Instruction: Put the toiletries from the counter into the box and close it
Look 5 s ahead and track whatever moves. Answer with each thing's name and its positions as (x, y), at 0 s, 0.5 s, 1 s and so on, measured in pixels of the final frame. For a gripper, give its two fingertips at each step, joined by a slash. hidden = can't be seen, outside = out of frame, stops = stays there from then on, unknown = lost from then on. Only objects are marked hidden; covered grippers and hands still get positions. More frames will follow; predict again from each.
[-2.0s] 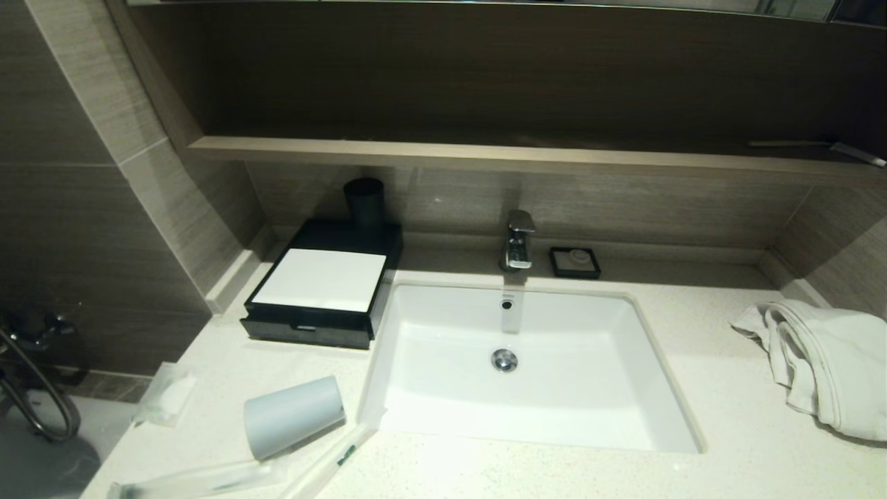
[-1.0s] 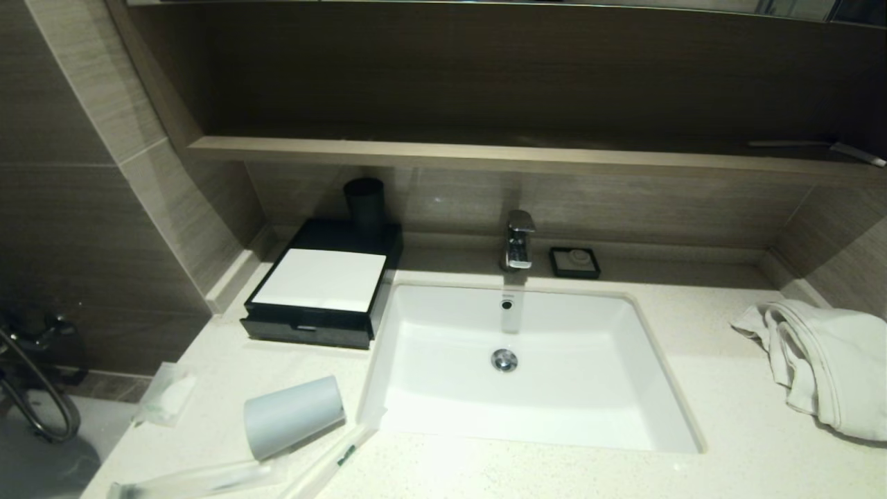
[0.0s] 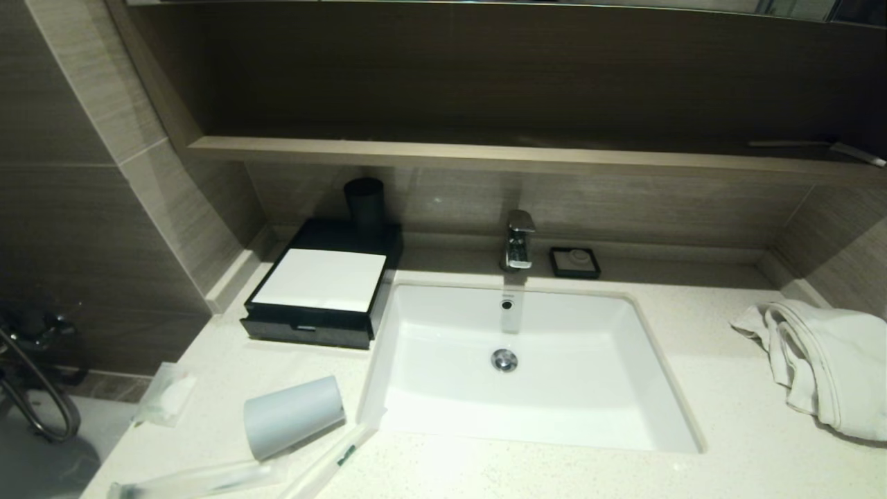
robot's left gripper: outside outside outside outside outside outside (13, 259)/(16, 258) (138, 380)/(141, 379) (206, 410)/(208, 409) (241, 416)/(244, 416) (257, 412)/(259, 411)

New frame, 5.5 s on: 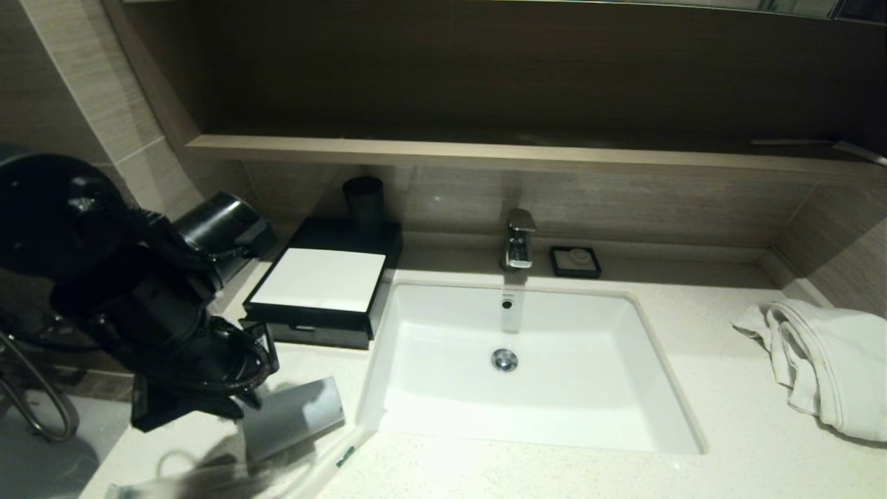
robot's left gripper: (239, 411)/(254, 404) (207, 442)/(270, 405) (217, 448)/(281, 392) (219, 443)/(278, 389) (219, 444)/(275, 390) (233, 446)/(286, 393) (246, 445)/(294, 393) (254, 441)/(300, 391) (261, 437)/(306, 387) (270, 431)/(312, 383) (278, 431)/(320, 384)

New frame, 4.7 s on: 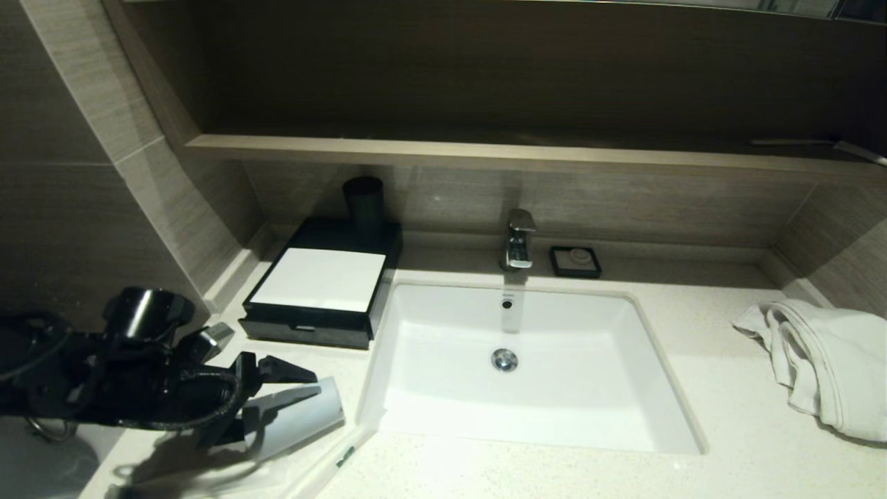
light grey cup: (294, 417) (294, 417) (298, 415) (293, 399) (280, 376) (258, 360) (231, 370) (234, 387) (252, 385) stops
robot's left gripper: (273, 432)/(316, 384) (279, 432)/(322, 385) (287, 427)/(319, 392) (301, 409)/(304, 406) (293, 388)/(295, 385) (277, 340)/(279, 336) (246, 367)/(251, 365) (263, 393)/(267, 392) (280, 394)/(285, 394) (273, 393)/(278, 393) (275, 391)/(286, 391)

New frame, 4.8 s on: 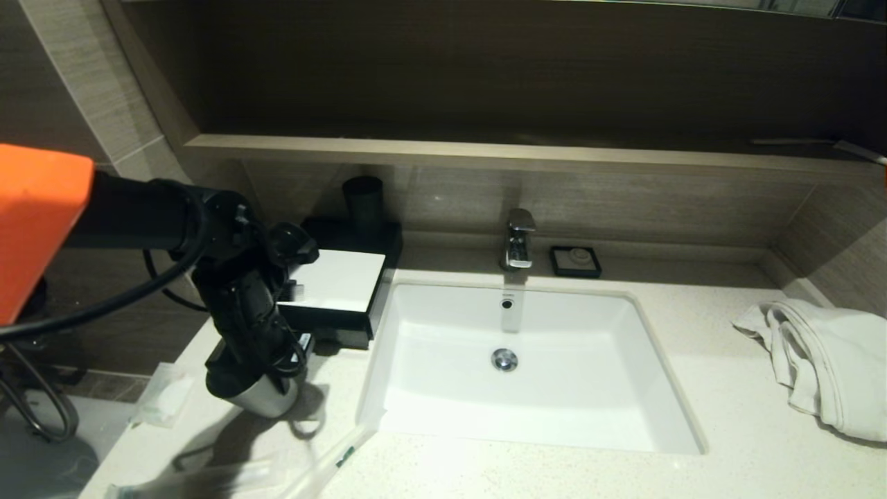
robot's left gripper: (276, 392)/(280, 392) (260, 391)/(299, 395) (249, 371)/(310, 377) (224, 332)/(294, 337) (202, 367)/(204, 368) (177, 404)/(179, 404) (184, 436)/(186, 436) (208, 452)/(210, 452) (229, 455)/(231, 456) (222, 450)/(243, 453) (216, 439)/(271, 448)

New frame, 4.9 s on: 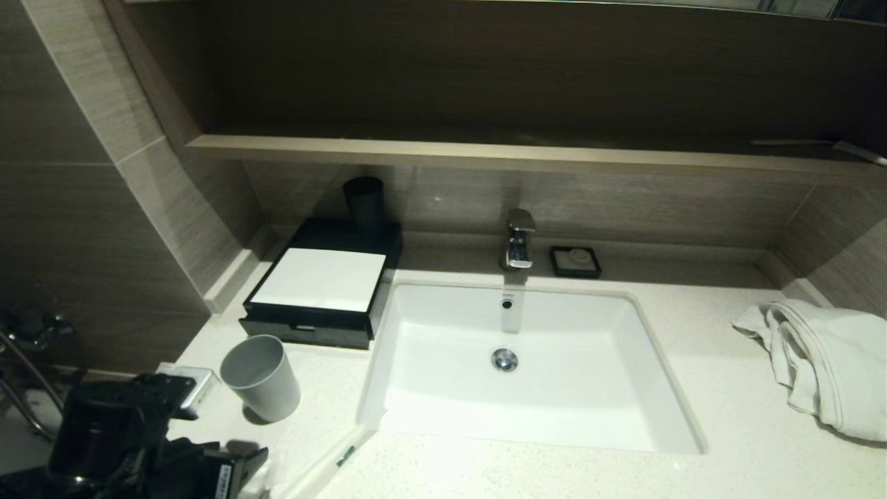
robot's left gripper: (214, 447)/(263, 456) (224, 424)/(288, 433) (227, 415)/(296, 422) (233, 410)/(302, 417) (239, 401)/(307, 407) (240, 411)/(308, 418) (243, 409)/(310, 415) (245, 396)/(312, 401) (249, 389)/(315, 393) (252, 382)/(318, 386) (255, 382)/(316, 385)

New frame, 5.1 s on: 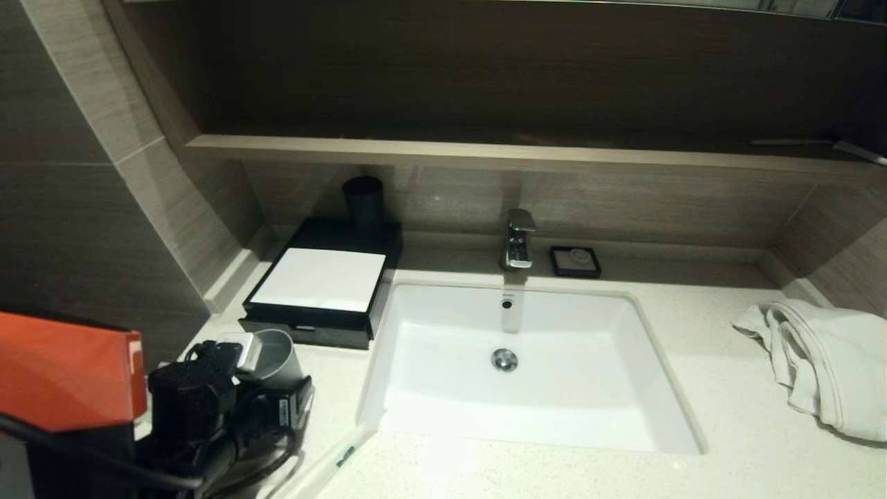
light grey cup: (272, 371) (268, 366) (258, 349) (249, 298) (253, 253) (273, 247) (288, 244) (297, 243) (304, 234) stops
robot's left gripper: (259, 381)/(307, 384) (259, 380)/(300, 381) (249, 364)/(292, 367) (235, 310)/(280, 312) (241, 273)/(285, 276) (262, 266)/(303, 269) (275, 263)/(314, 266) (283, 262)/(320, 265) (289, 254)/(326, 256) (292, 253)/(328, 255) (296, 254)/(332, 256)

